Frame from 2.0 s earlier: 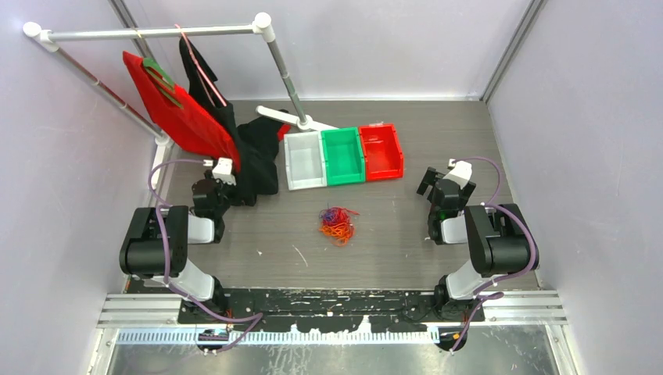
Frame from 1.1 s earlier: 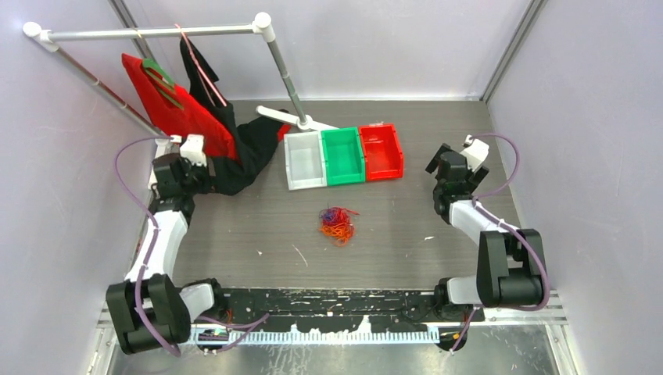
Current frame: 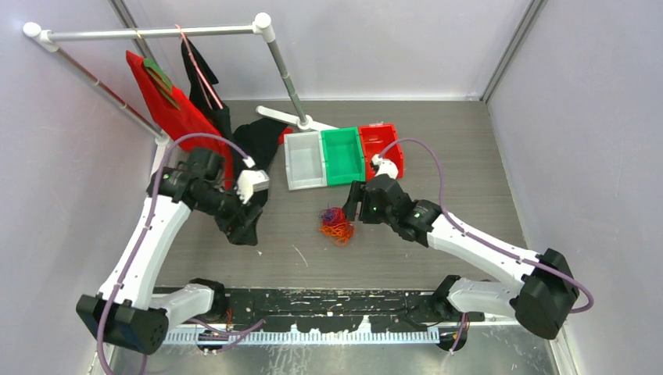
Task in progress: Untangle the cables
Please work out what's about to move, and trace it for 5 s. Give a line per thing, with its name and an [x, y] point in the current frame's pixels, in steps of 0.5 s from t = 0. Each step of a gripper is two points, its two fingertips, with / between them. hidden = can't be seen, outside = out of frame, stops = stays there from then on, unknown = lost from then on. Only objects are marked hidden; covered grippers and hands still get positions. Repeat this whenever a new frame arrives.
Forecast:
purple cable: [330, 216] [330, 216] [330, 216] [330, 216] [330, 216] [330, 216] [330, 216] [330, 216] [340, 216] [351, 227] [345, 222]
robot's left gripper: [245, 223]/[257, 241] [285, 212]/[294, 228] [302, 207]/[310, 219] [317, 211]/[323, 219] [320, 211]/[325, 218] [319, 214]/[323, 220] [318, 215]/[322, 220] [316, 214]/[319, 219] [311, 212]/[314, 217] [313, 207]/[317, 216] [316, 201]/[322, 212]
robot's right gripper: [345, 209]/[366, 210] [345, 221]/[360, 222] [348, 212]/[356, 213] [351, 204]/[357, 206] [345, 206]/[351, 210] [349, 211]/[364, 216] [350, 210]/[369, 208] [349, 218]/[360, 215] [351, 208]/[351, 208] [335, 208]/[336, 208] [328, 201]/[328, 201]

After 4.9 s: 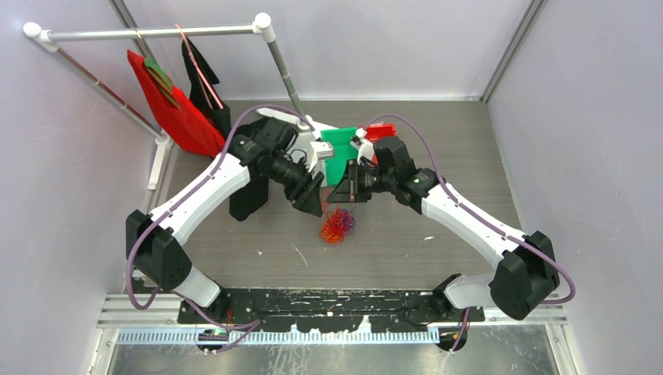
red cable: [335, 218] [333, 217] [332, 216] [329, 213] [326, 210] [322, 206] [317, 195] [310, 181] [298, 155] [287, 130] [277, 117]
red cable: [337, 223] [336, 223] [336, 223] [335, 223] [334, 224] [333, 225] [330, 224] [322, 220] [320, 216] [318, 211] [313, 210]
orange cable: [333, 232] [333, 232] [333, 232] [333, 232] [331, 232] [329, 233] [327, 231] [318, 226] [314, 219] [310, 212] [308, 208]
purple cable: [345, 222] [345, 222] [345, 222] [345, 222] [345, 224] [344, 226] [340, 223] [329, 222] stops
robot's left gripper: [317, 203]/[322, 213] [322, 200]/[324, 201] [316, 193]/[317, 193] [309, 192]/[310, 193] [307, 186]/[308, 187] [303, 183]/[304, 183] [304, 168]/[305, 169] [304, 151]/[305, 151] [301, 119]/[302, 120] [265, 59]/[266, 60] [218, 20]/[219, 21]
robot's right gripper: [328, 201]/[328, 201] [325, 204]/[326, 204] [322, 199]/[337, 200] [314, 200]/[333, 198] [317, 204]/[337, 204] [331, 205]/[352, 204] [309, 202]/[328, 196] [306, 202]/[319, 200] [307, 212]/[318, 212] [317, 222]/[326, 222] [323, 223]/[340, 223]

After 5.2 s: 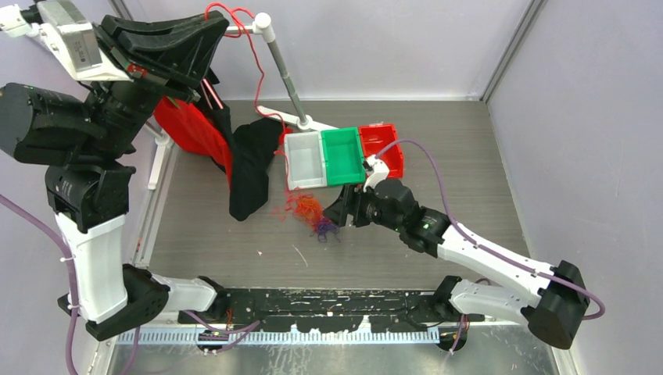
red cable: [272, 116] [280, 119] [279, 119] [285, 120] [282, 119] [271, 117] [249, 118] [219, 144] [213, 166] [249, 142] [256, 143]
red cable: [309, 210] [306, 210] [307, 212] [312, 214] [311, 213] [311, 214] [310, 212] [312, 213] [310, 212] [311, 213] [315, 224]
robot's left gripper: [222, 13]/[224, 14] [237, 19]/[238, 21] [245, 27]/[246, 29] [247, 30]/[248, 31] [244, 30]/[245, 31] [221, 1]/[222, 3] outside outside outside outside outside
robot's right gripper: [324, 212]/[344, 209] [300, 206]/[316, 195] [288, 190]/[304, 180] [291, 183]/[305, 175] [288, 177]/[300, 174] [298, 203]/[308, 202] [298, 215]/[308, 214] [304, 224]/[315, 223] [291, 200]/[312, 196] [297, 198]/[318, 184] [331, 219]/[357, 208]

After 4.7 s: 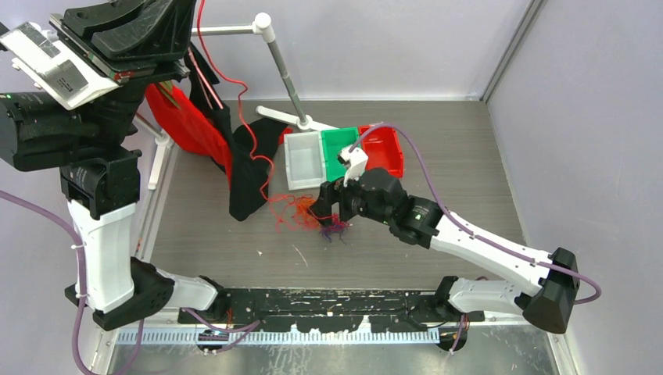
red cable: [255, 143] [257, 143] [266, 135] [274, 121] [285, 119] [304, 138] [306, 139] [304, 155] stops
red cable: [314, 215] [316, 232] [317, 240] stops
robot's left gripper: outside outside outside outside [259, 46]/[261, 47] [293, 98]/[294, 99] [295, 116]/[296, 117] [298, 134]/[299, 135] [300, 131]/[300, 131] [302, 131]/[304, 134] [295, 135]/[302, 148]
robot's right gripper: [308, 209]/[331, 196] [337, 209]/[362, 200] [306, 204]/[323, 181] [277, 188]/[290, 165] [299, 145]/[299, 145] [310, 121]/[310, 120] [300, 118]/[301, 118] [316, 142]/[326, 143] [338, 139]/[347, 141] [342, 148]/[350, 150] [339, 146]/[348, 148]

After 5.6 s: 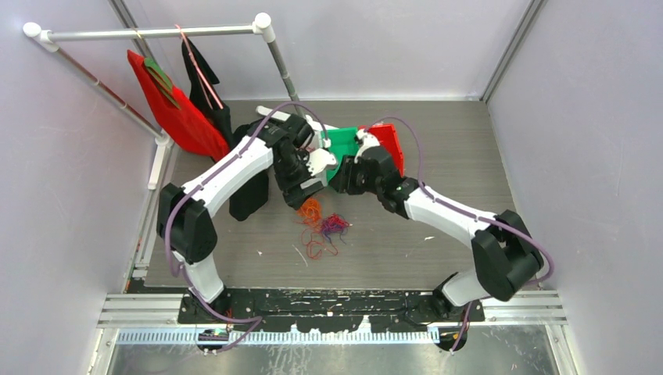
red cable: [317, 240] [317, 240] [317, 240] [317, 240] [314, 230] [309, 209] [311, 189] [309, 167] [300, 142] [285, 118] [266, 108]
robot's left gripper: [289, 187]/[298, 208] [291, 215]/[302, 231] [312, 228]/[320, 241] [310, 242]/[313, 247] [310, 233]/[310, 233] [302, 204]/[302, 205] [302, 176]/[302, 177] [296, 147]/[296, 148] [281, 115]/[282, 116] [262, 69]/[263, 71] outside
robot's right gripper: [331, 182]/[340, 182] [334, 211]/[345, 211] [342, 211]/[351, 212] [359, 210]/[366, 212] [357, 217]/[363, 218] [343, 195]/[354, 190] [324, 189]/[335, 180] [309, 185]/[322, 175] [302, 184]/[316, 175] [292, 185]/[306, 176] [284, 195]/[296, 187]

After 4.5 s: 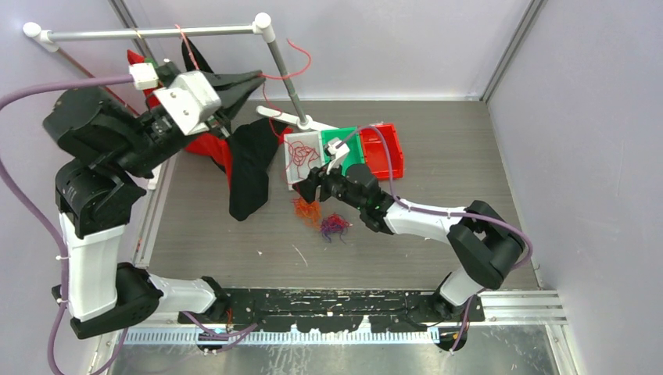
red cable: [286, 118] [267, 109] [245, 112] [217, 118] [190, 125] [188, 128] [220, 115] [244, 108] [280, 110] [301, 121] [305, 134]
orange cable: [307, 209] [304, 219] [302, 226] stops
robot's left gripper: [264, 72]/[265, 74] outside outside outside outside outside outside [186, 23]/[188, 25] [250, 64]/[251, 65] [286, 75]/[287, 76] [288, 76]/[288, 77]
robot's right gripper: [293, 185]/[307, 176] [284, 194]/[296, 186] [293, 214]/[305, 209] [303, 216]/[311, 212] [318, 217]/[330, 212] [282, 220]/[293, 207] [283, 206]/[283, 206] [297, 164]/[297, 164] [311, 128]/[311, 128] [297, 136]/[301, 135] [312, 135]/[323, 134]

